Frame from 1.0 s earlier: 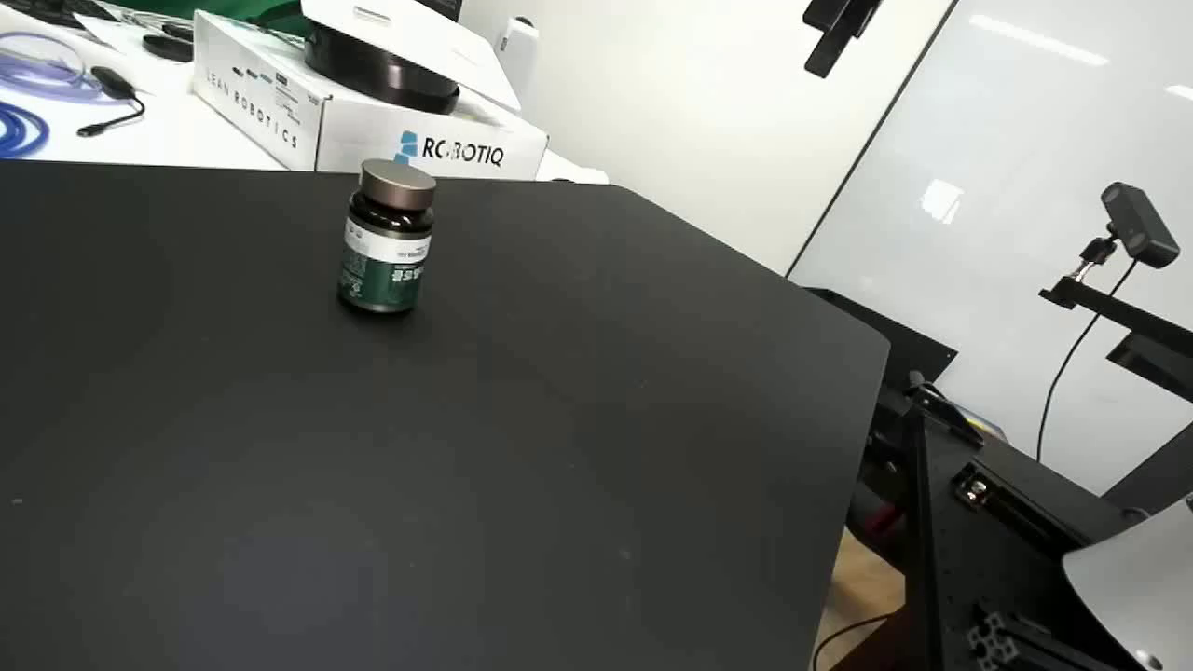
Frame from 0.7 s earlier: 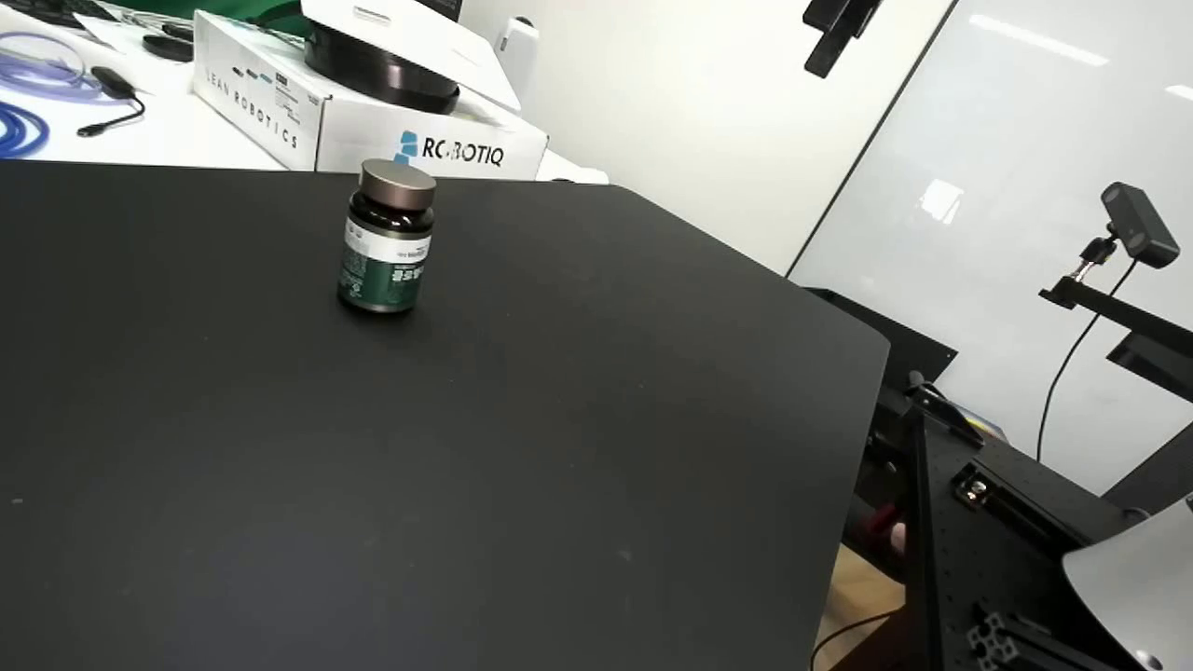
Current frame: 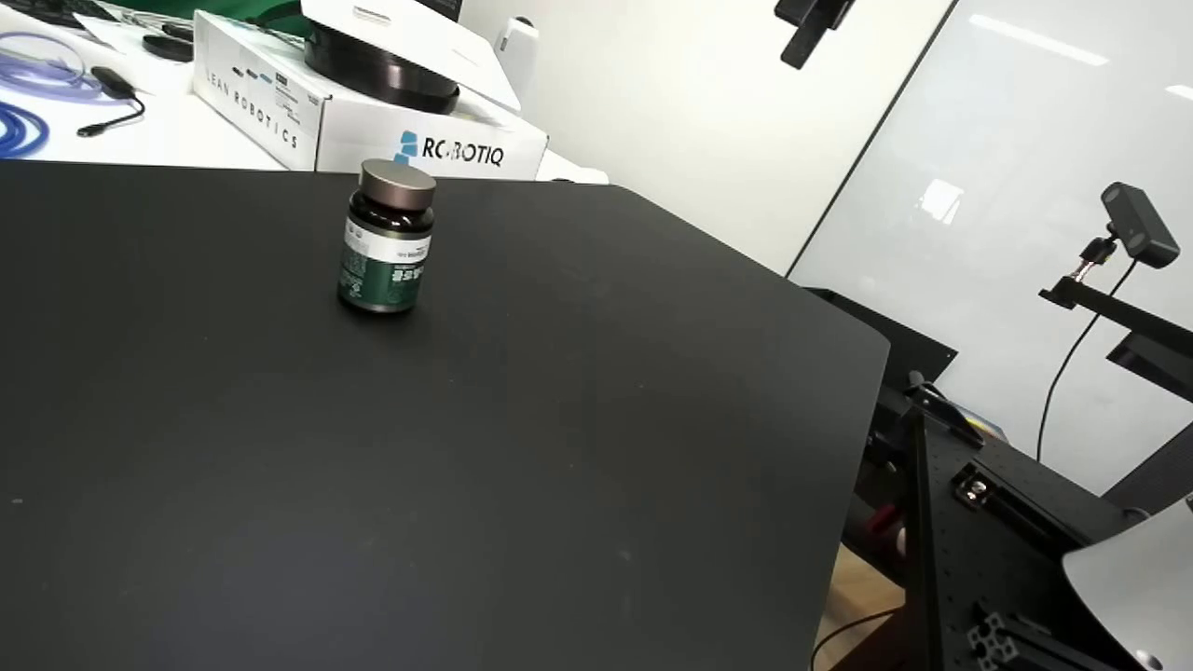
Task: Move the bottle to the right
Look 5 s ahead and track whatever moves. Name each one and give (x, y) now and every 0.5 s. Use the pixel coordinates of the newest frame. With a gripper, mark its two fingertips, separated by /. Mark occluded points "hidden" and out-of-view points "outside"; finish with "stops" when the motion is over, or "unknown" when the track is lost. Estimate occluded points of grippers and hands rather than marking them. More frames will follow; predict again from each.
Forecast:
dark bottle with green label: (388, 237) (388, 237) (388, 237) (388, 237) (387, 237) (387, 238) (386, 238) (394, 207) (449, 140) (598, 121) (699, 196)
gripper: (785, 61)/(782, 22) (635, 69)/(614, 53) (500, 68)/(471, 79) (437, 89)/(405, 106) (426, 124)/(398, 146) (423, 147)/(397, 172) (416, 167)/(393, 193) (401, 172)/(385, 186) (462, 72)/(447, 76) (634, 56)/(630, 57) (727, 159)/(723, 163)

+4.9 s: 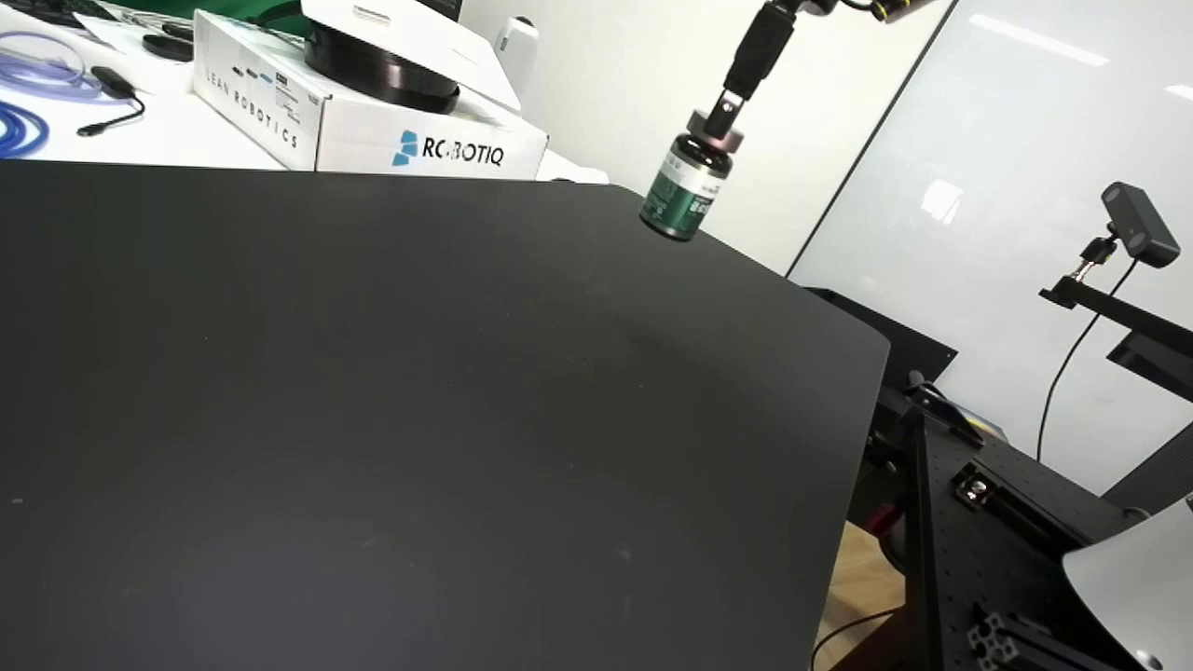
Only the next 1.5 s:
dark bottle with green label: (692, 177) (720, 250) (720, 285) (718, 303)
gripper: (714, 133)/(712, 136) (745, 214)/(740, 221) (740, 244)/(735, 253) (739, 261)/(731, 272)

